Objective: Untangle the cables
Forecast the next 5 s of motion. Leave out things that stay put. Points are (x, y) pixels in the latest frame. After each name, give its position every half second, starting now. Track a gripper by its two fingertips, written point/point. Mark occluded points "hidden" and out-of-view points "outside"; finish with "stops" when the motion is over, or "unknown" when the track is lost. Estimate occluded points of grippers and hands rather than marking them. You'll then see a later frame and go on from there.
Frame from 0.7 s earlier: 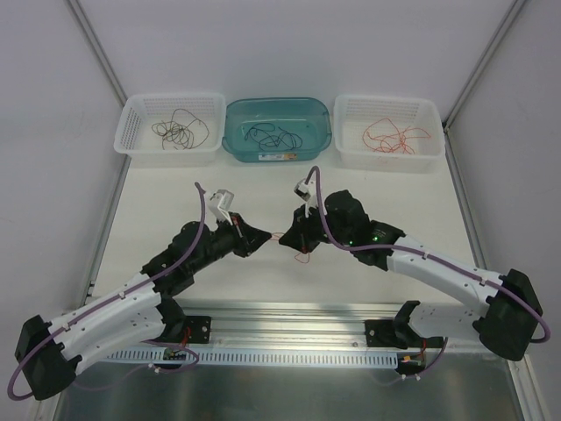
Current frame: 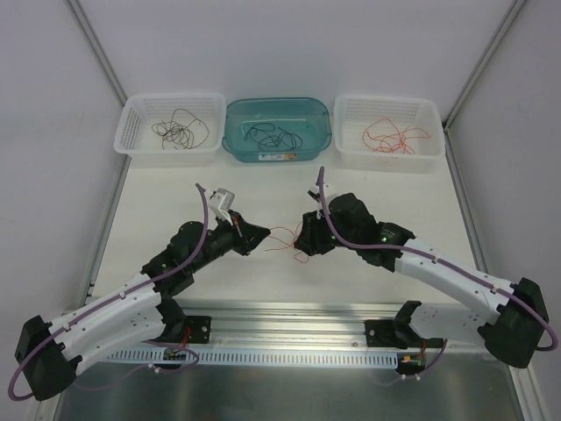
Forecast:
thin orange cable: (292, 243) (290, 247) (291, 252) (293, 251) (321, 217) (382, 147) (385, 132) (385, 142) (382, 156) (381, 159) (376, 153)
robot's left gripper: (269, 229)/(269, 229) (268, 230)/(269, 230) (264, 244)/(265, 244) (264, 250)/(266, 250) (255, 227)/(278, 231) (214, 205)/(243, 209) (198, 219)/(229, 224) stops
robot's right gripper: (295, 244)/(303, 240) (300, 247)/(326, 241) (293, 239)/(319, 237) (303, 231)/(307, 231) (319, 207)/(319, 207) (396, 124)/(396, 124) (422, 77)/(422, 77) (392, 103)/(404, 105) (383, 133)/(404, 140) (373, 159)/(389, 164) (374, 169)/(374, 169)

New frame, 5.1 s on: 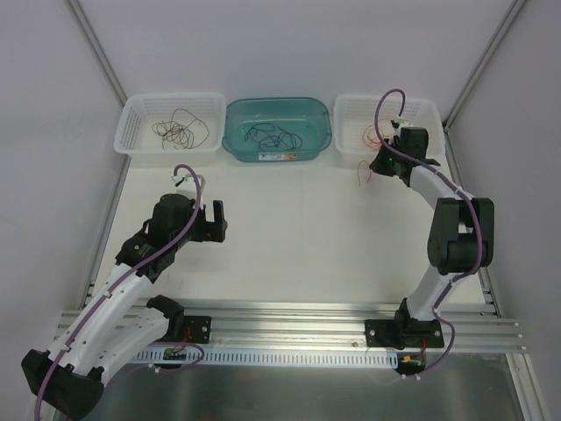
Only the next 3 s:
thin orange cable: (375, 152) (377, 120) (369, 130) (364, 142) stops
robot's left gripper: (194, 219)/(226, 223) (195, 219)/(226, 223) (195, 219)/(226, 223) (186, 215)/(218, 219) (164, 216)/(198, 215) (142, 224)/(177, 220) (140, 226)/(175, 221)
robot's right gripper: (372, 166)/(372, 166) (382, 101)/(382, 101) (373, 122)/(393, 129) (396, 125)/(426, 134) (448, 183)/(487, 198) (443, 246)/(483, 258) (431, 249)/(469, 260)

